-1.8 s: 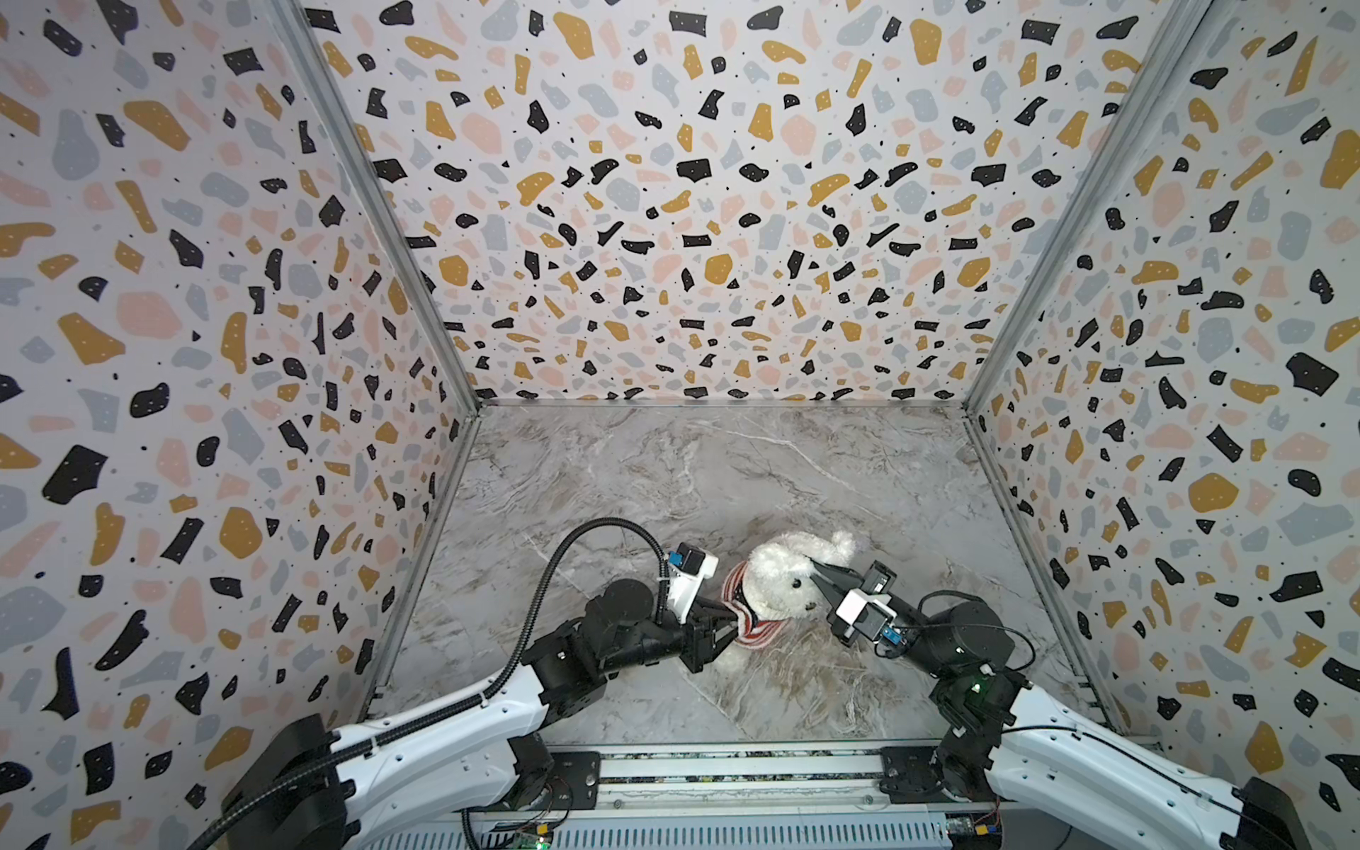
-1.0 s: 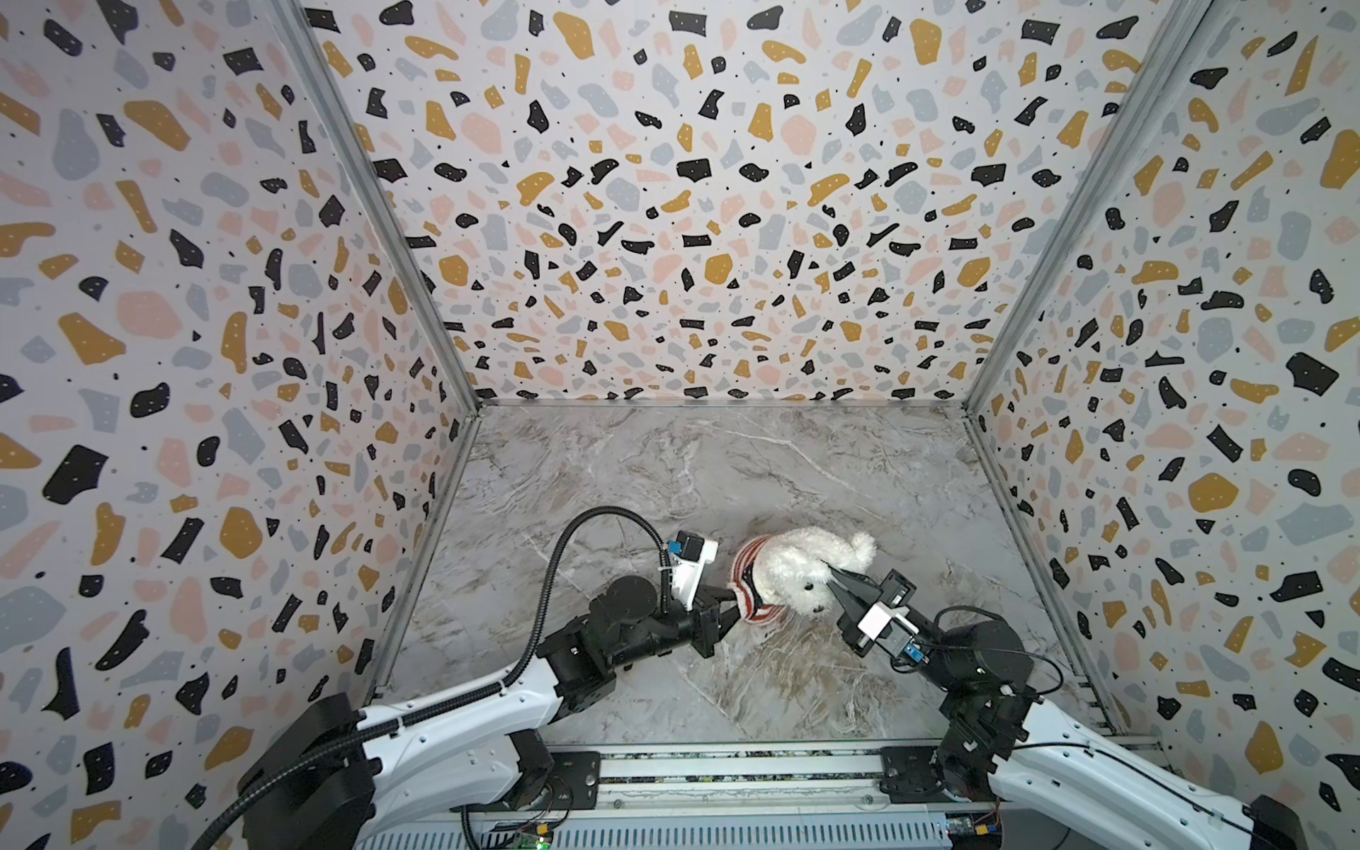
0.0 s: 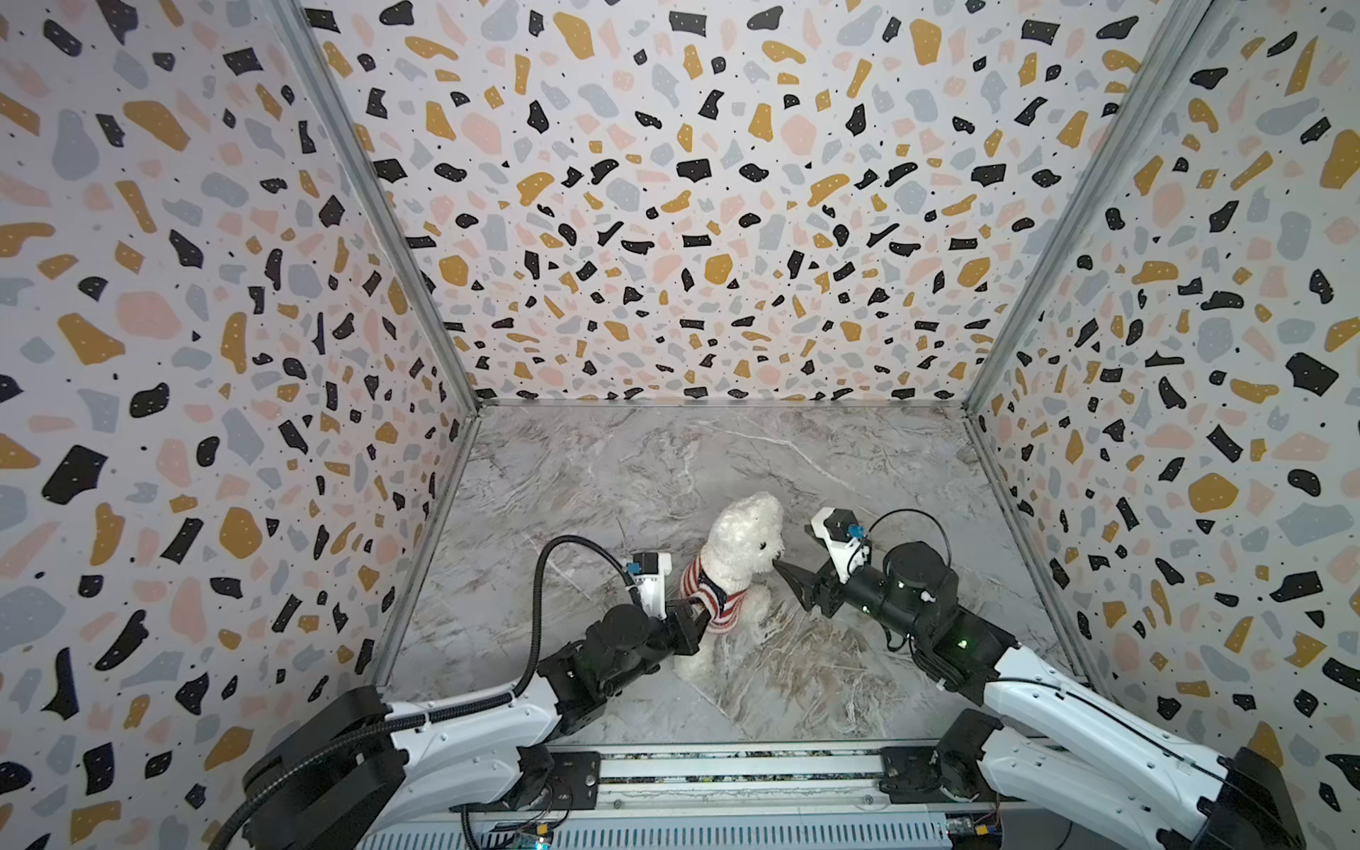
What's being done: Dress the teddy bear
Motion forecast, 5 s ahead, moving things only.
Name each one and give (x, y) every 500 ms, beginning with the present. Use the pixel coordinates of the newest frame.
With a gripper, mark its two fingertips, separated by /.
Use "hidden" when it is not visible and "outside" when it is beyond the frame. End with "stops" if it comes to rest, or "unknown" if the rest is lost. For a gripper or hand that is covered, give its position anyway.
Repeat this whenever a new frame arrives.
white teddy bear: (731, 578) (727, 580) (723, 581) (718, 582) (708, 580) (703, 589) (695, 594) stops
robot's left gripper: (716, 601)/(716, 601) (715, 596)/(715, 596) (715, 595)/(715, 595) (714, 595)/(715, 595) (713, 596)/(713, 596) (704, 607)/(704, 607) (691, 615)/(691, 615) stops
robot's right gripper: (773, 562)/(802, 532) (731, 615)/(756, 588) (718, 620)/(738, 595) (724, 608)/(725, 607) (738, 597)/(738, 597) (735, 604)/(735, 604) (727, 622)/(735, 609) (709, 633)/(722, 610) (707, 625)/(713, 616) (722, 610)/(723, 610) (727, 612)/(729, 609)

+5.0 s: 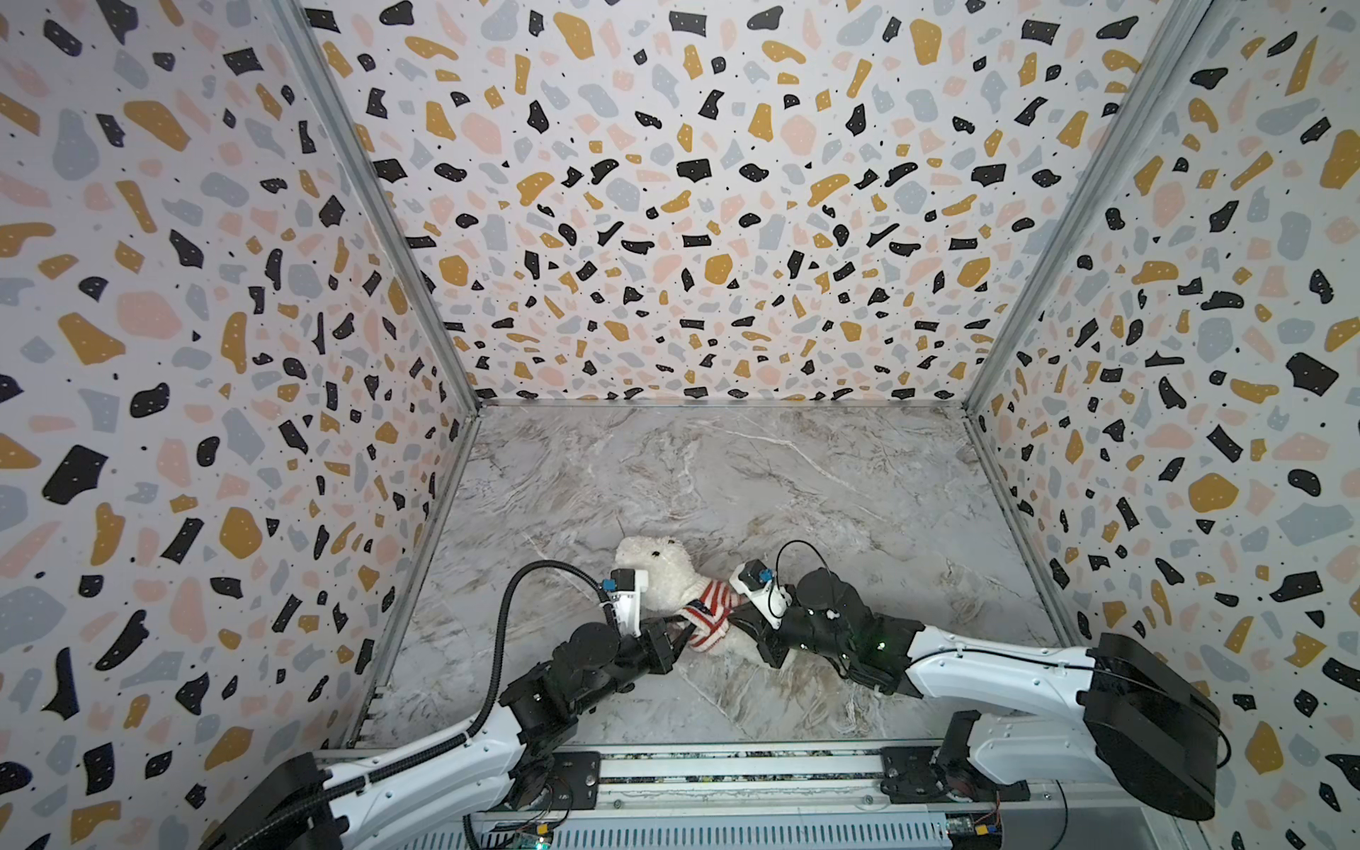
robot's left gripper: (696, 618)/(696, 618) (695, 621)/(695, 621) (697, 623)/(697, 623) (699, 624)/(699, 624) (702, 616)/(702, 616) (699, 625)/(699, 625) (710, 640)/(710, 640) (710, 637)/(716, 639) (676, 624)/(700, 627) (676, 641)/(699, 643) (679, 640)/(679, 640)
robot's right gripper: (727, 612)/(729, 609) (722, 630)/(732, 610) (715, 635)/(727, 612) (723, 617)/(723, 617) (734, 605)/(734, 605) (735, 611)/(735, 611) (756, 596)/(756, 596) (748, 615)/(748, 615) (725, 634)/(725, 633) stops

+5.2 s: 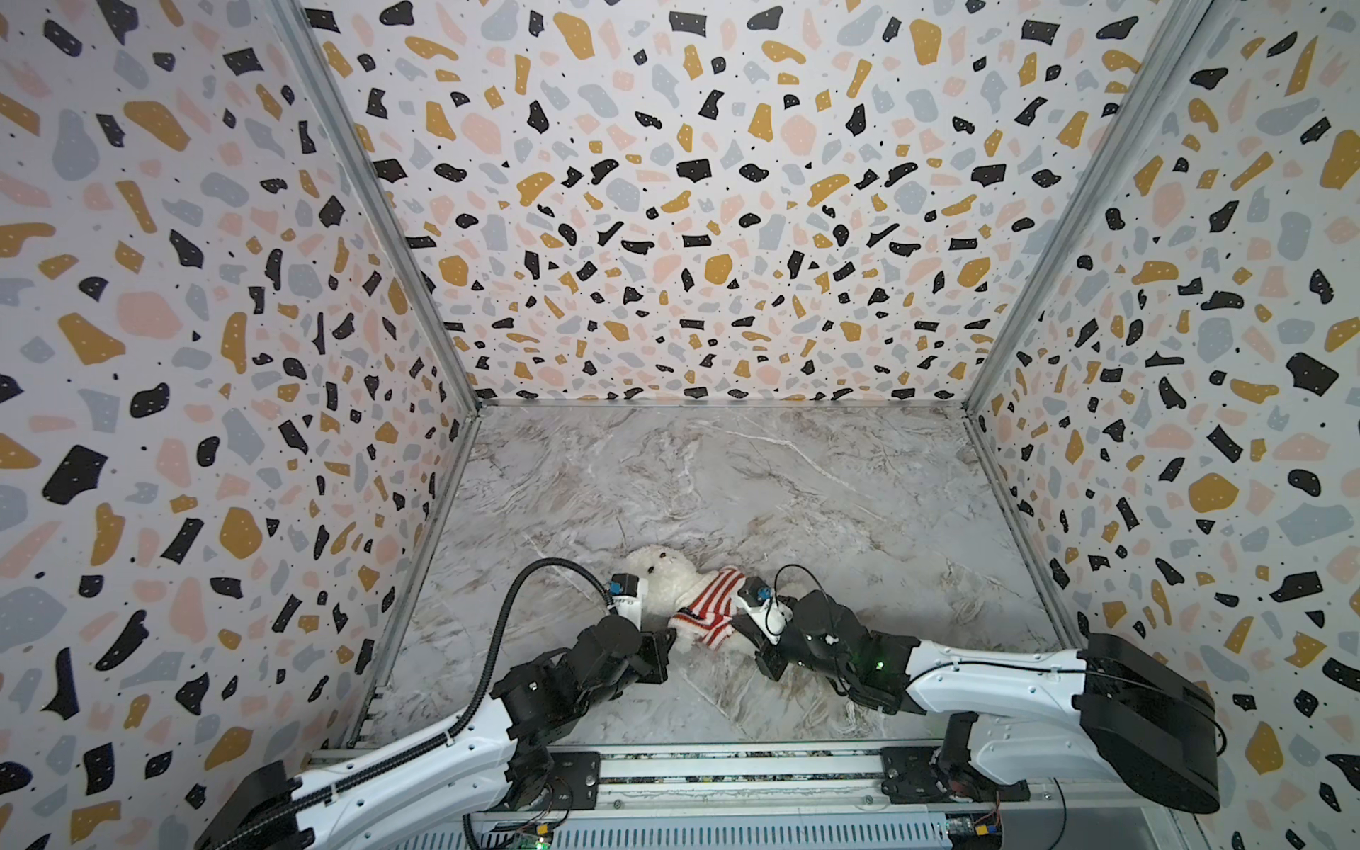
robot's left gripper: (672, 633)/(673, 633) (670, 633)/(671, 633) (668, 637)/(668, 637) (668, 636)/(669, 636) (651, 628)/(667, 631) (676, 602)/(699, 606) (695, 617)/(713, 621) (677, 618)/(695, 621) (659, 606)/(679, 608) (683, 594)/(707, 599) (711, 614)/(734, 618)
robot's right gripper: (731, 618)/(731, 618) (732, 621)/(733, 620) (714, 621)/(725, 604) (706, 605)/(717, 589) (706, 613)/(716, 599) (712, 618)/(722, 604) (755, 581)/(767, 570) (740, 613)/(750, 602) (720, 640)/(729, 629) (783, 609)/(795, 602) (776, 622)/(785, 616)

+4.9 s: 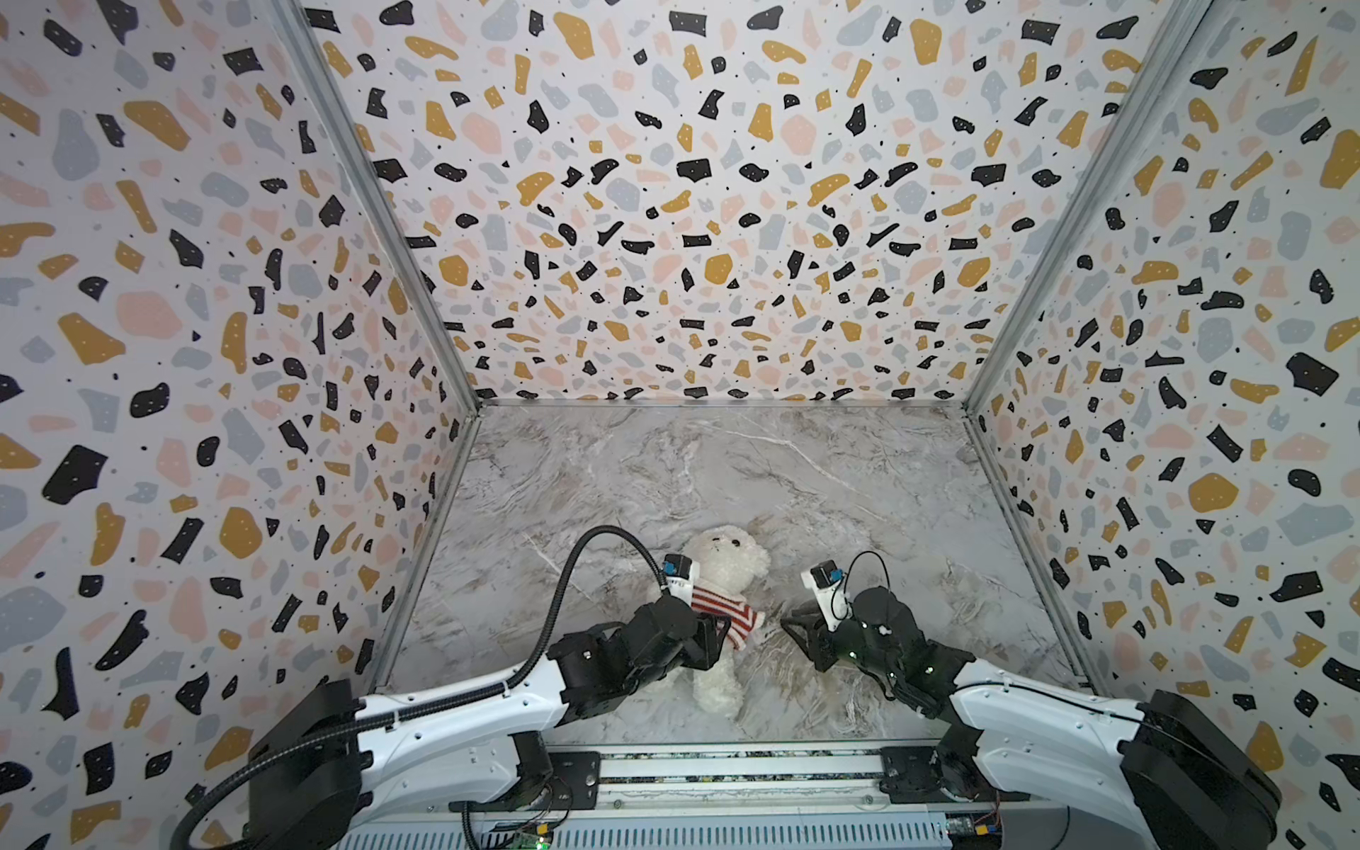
robot's left gripper: (704, 617)/(728, 621) (709, 600)/(722, 602) (697, 600)/(703, 600) (693, 600)/(698, 601) (695, 601)/(699, 602) (699, 603)/(702, 604) (701, 604)/(704, 605) (702, 605)/(705, 606) (707, 607)/(709, 608) (708, 607)/(709, 607) (682, 596)/(708, 601)
robot's right gripper: (779, 621)/(789, 614) (767, 624)/(771, 621) (746, 610)/(747, 609) (735, 620)/(739, 614) (728, 614)/(734, 608) (719, 612)/(728, 602) (716, 609)/(725, 599) (718, 613)/(725, 605) (733, 612)/(736, 607) (726, 614)/(727, 612) (727, 602)/(727, 602)

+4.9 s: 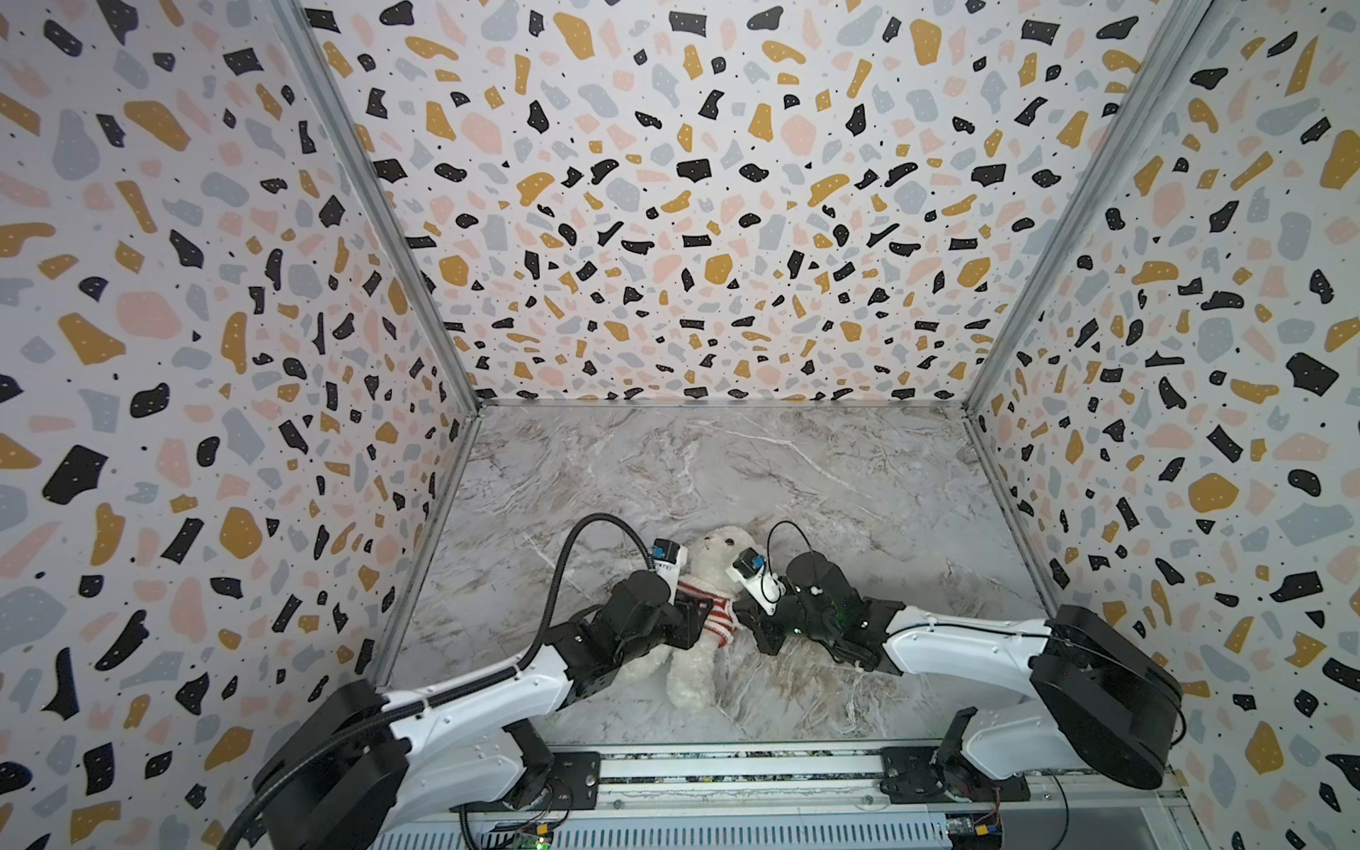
robot's left gripper: (689, 599)/(711, 604) (688, 607)/(707, 609) (700, 623)/(714, 622) (701, 624)/(709, 622) (696, 613)/(697, 613) (682, 607)/(682, 607) (675, 613)/(675, 613) (683, 614)/(683, 613) stops
robot's right gripper: (726, 608)/(726, 607) (726, 602)/(726, 602) (719, 610)/(719, 609) (714, 609)/(714, 609) (719, 609)/(719, 609) (728, 620)/(728, 620) (731, 640)/(732, 637) (722, 662)/(730, 631) (698, 653)/(708, 623) (704, 651)/(710, 634) (722, 643)/(723, 641)

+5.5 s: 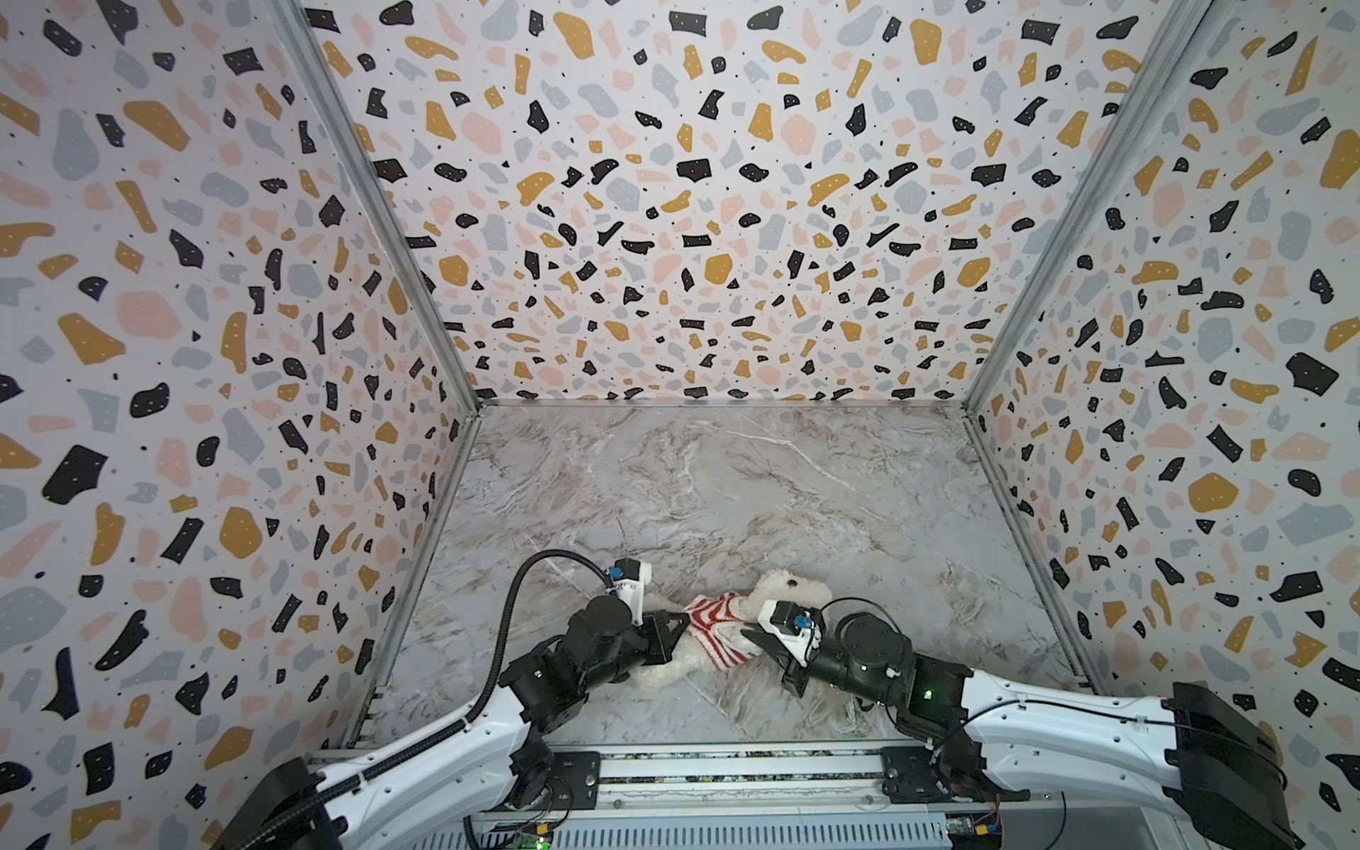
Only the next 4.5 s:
white teddy bear: (729, 629) (725, 630) (726, 632) (727, 634) (734, 637) (740, 642) (743, 646) (744, 648) (755, 648) (760, 650)
red and white striped sweater: (716, 631) (716, 625) (722, 627) (728, 630) (737, 633) (743, 638) (747, 638) (750, 637) (759, 640) (763, 640)
robot's left gripper: (685, 619)/(686, 618) (691, 623)/(692, 623) (701, 647)/(713, 650) (704, 612)/(718, 617) (722, 607)/(731, 610) (707, 638)/(715, 642) (717, 648)/(729, 654) (713, 602)/(727, 607) (708, 640)/(721, 645) (696, 617)/(716, 622)
robot's right gripper: (741, 628)/(741, 626) (738, 639)/(747, 620) (745, 631)/(758, 613) (741, 624)/(751, 611) (750, 629)/(756, 621) (754, 625)/(766, 612) (756, 612)/(771, 599) (761, 610)/(771, 601) (777, 601)/(787, 595) (780, 600)/(791, 593)

